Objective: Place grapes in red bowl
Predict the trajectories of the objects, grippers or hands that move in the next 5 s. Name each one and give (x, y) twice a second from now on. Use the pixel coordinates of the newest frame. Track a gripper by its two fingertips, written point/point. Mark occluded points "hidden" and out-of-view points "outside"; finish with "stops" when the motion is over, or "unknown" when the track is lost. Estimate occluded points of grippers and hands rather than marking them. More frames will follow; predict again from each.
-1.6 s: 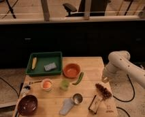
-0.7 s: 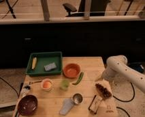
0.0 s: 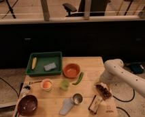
bunch of dark grapes: (104, 92) (103, 89) (102, 87) (101, 84) (101, 82) (100, 80) (99, 77) (98, 75) (97, 74) (95, 74) (93, 73)
robot's right gripper: (106, 91)/(96, 88) (101, 90)/(99, 90) (102, 90)/(101, 89) (106, 84)/(105, 84) (106, 79)/(105, 78) (105, 77)/(104, 77) (99, 75)/(98, 74) (94, 72)/(93, 72) (90, 69)/(89, 69) (87, 67)/(86, 67) (85, 66)/(84, 66)

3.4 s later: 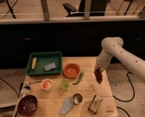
bunch of dark grapes: (99, 75) (97, 75) (95, 74) (94, 73) (92, 72) (90, 72) (88, 71) (87, 70) (85, 69) (83, 69) (82, 68)
robot's right gripper: (96, 73)/(95, 72) (91, 70)/(90, 69) (88, 67)/(87, 67) (85, 66)/(84, 66) (84, 65)/(83, 65) (83, 64)/(82, 64) (82, 64)/(81, 64) (81, 65)/(80, 65) (81, 65)/(80, 65) (80, 66)/(79, 66) (79, 67)/(79, 67)

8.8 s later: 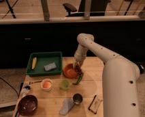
bunch of dark grapes: (78, 70) (78, 70) (78, 69) (76, 68) (75, 67) (74, 68) (72, 69) (70, 71) stops
robot's right gripper: (76, 70)/(75, 70) (76, 70)/(75, 70) (76, 70)/(75, 70) (74, 68)/(73, 68) (73, 67)/(72, 67) (74, 68)/(67, 67) (77, 67)/(63, 66) stops

